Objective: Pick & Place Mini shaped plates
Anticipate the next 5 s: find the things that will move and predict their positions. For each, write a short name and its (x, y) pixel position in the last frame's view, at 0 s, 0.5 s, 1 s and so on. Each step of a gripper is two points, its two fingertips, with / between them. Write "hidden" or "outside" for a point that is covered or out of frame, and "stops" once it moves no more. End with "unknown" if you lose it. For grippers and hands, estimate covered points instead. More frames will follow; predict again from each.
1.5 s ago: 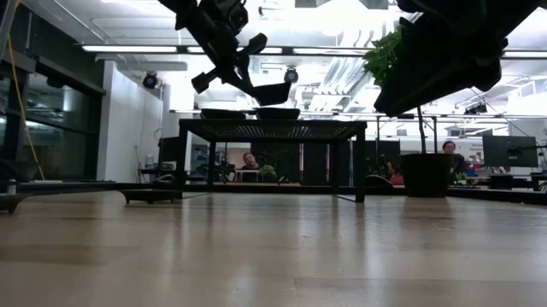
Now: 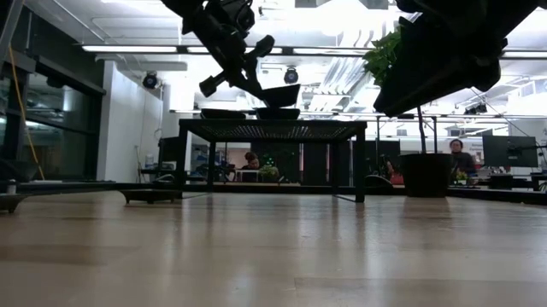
small dark bowl-shaped plate: (280, 96) (280, 103) (279, 109) stops
robot's left gripper: (261, 98)/(261, 98) (262, 98)/(258, 101) (261, 99)/(256, 102) (257, 102)/(253, 105) (230, 104)/(224, 106) (177, 91)/(171, 90) (121, 132)/(113, 129) (107, 178)/(101, 178) (127, 167)/(118, 170) (138, 188)/(130, 193) (143, 189)/(135, 195)

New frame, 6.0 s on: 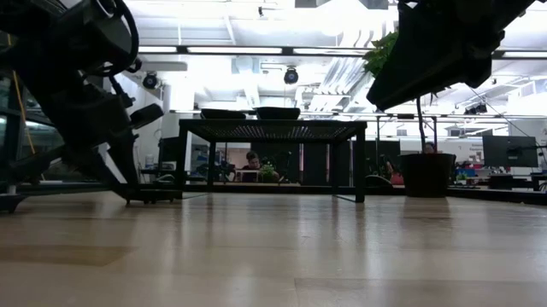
dark rectangular footed plate: (152, 195) (152, 195) (151, 195) (151, 195) (152, 195) (166, 171) (181, 142) (198, 104) (210, 118) (216, 113) (223, 109)
robot's left gripper: (139, 191)/(131, 196) (140, 189)/(133, 194) (137, 195)/(129, 200) (136, 195)/(131, 199) (134, 197)/(134, 197) (143, 188)/(143, 188) (161, 146)/(161, 146) (178, 108)/(178, 108) (193, 128)/(193, 128) (206, 117)/(206, 117) (206, 118)/(206, 118)
robot's right gripper: (370, 100)/(378, 106) (369, 100)/(377, 105) (368, 99)/(376, 104) (367, 98)/(375, 103) (368, 98)/(375, 103) (368, 99)/(376, 104) (352, 91)/(354, 92) (261, 72)/(270, 85) (247, 79)/(257, 92) (245, 95)/(255, 105) (241, 90)/(251, 100)

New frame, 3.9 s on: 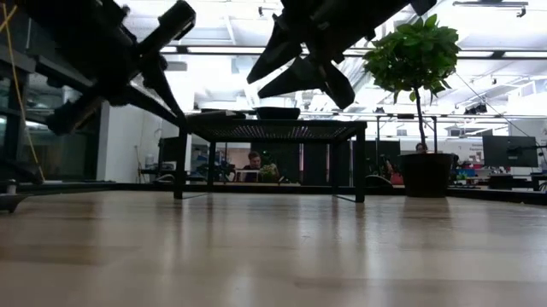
dark rectangular footed plate: (209, 119) (215, 114) (221, 110) (224, 108) (224, 108) (224, 108) (223, 107) (232, 104) (250, 100) (269, 96) (297, 88)
robot's left gripper: (188, 126)/(188, 126) (205, 118)/(205, 118) (206, 118)/(206, 118) (206, 118)/(206, 118) (206, 117)/(206, 117) (206, 117)/(206, 117) (206, 117)/(206, 118) (209, 117)/(200, 128) (213, 91)/(197, 112) (176, 53)/(164, 76) (139, 76)/(124, 93)
robot's right gripper: (248, 79)/(257, 92) (246, 87)/(256, 98) (243, 92)/(253, 103) (239, 86)/(249, 97) (239, 93)/(249, 103) (239, 97)/(247, 104) (242, 101)/(242, 101) (239, 99)/(239, 99) (247, 101)/(247, 101) (287, 81)/(287, 81) (324, 32)/(324, 32)

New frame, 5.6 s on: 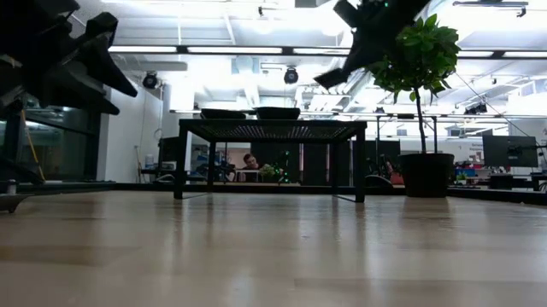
dark rectangular footed plate: (332, 78) (329, 94) (324, 111) (324, 116) stops
robot's left gripper: (135, 92)/(119, 109) (139, 84)/(122, 100) (137, 74)/(118, 88) (138, 74)/(118, 87) (138, 74)/(118, 87) (137, 74)/(118, 87) (117, 83)/(88, 81) (33, 137)/(6, 121) outside outside outside
robot's right gripper: (341, 72)/(341, 72) (339, 83)/(339, 83) (333, 108)/(333, 108) (332, 108)/(332, 108) (330, 107)/(334, 110) (329, 86)/(334, 90) (320, 47)/(323, 52) (332, 15)/(335, 23) (340, 37)/(342, 44) (336, 51)/(340, 57) (341, 41)/(344, 48)

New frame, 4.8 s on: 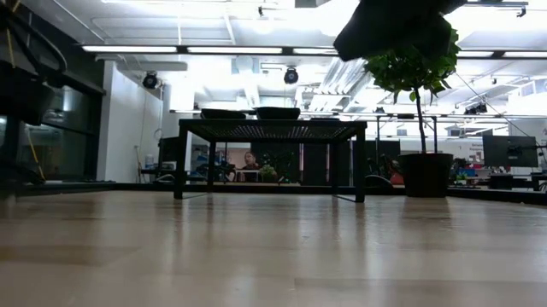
dark square footed plate: (2, 191) (8, 203) (12, 203) (2, 191) (50, 171) (139, 102) (177, 76) (188, 76) (195, 79) (201, 81) (201, 81)
robot's left gripper: outside outside outside outside (45, 164)/(45, 163) (141, 92)/(141, 92) (168, 60)/(168, 60) (174, 59)/(174, 59) (186, 69)/(186, 69) stops
robot's right gripper: (337, 49)/(341, 57) (341, 38)/(344, 46) (340, 38)/(344, 45) (339, 39)/(343, 46) (334, 58)/(338, 63) (271, 68)/(280, 74) (236, 74)/(245, 78) (206, 74)/(226, 85) (207, 75)/(227, 87) (208, 85)/(222, 94) (214, 90)/(217, 92)

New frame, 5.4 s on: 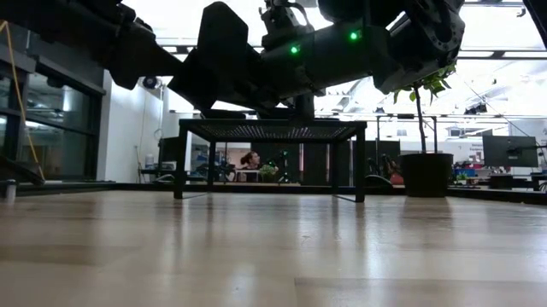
dark square footed plate: (201, 81) (201, 83) (200, 85) (200, 87) (256, 60) (305, 63) (321, 78) (314, 76) (316, 87) (322, 100) (326, 105)
robot's left gripper: (186, 69)/(186, 69) (188, 71)/(188, 72) (189, 66)/(191, 75) (178, 12)/(179, 28) (142, 22)/(139, 37) (138, 38)/(131, 53) (139, 38)/(132, 53) (139, 37)/(133, 52) (138, 40)/(131, 54) (136, 46)/(127, 60) (136, 47)/(126, 61)
robot's right gripper: (215, 92)/(216, 92) (215, 93)/(215, 93) (214, 95)/(214, 95) (217, 98)/(217, 98) (263, 71)/(263, 71) (322, 63)/(322, 63) (331, 82)/(331, 82) (324, 88)/(324, 88) (328, 80)/(328, 80) (334, 102)/(335, 102) (336, 105)/(336, 105)

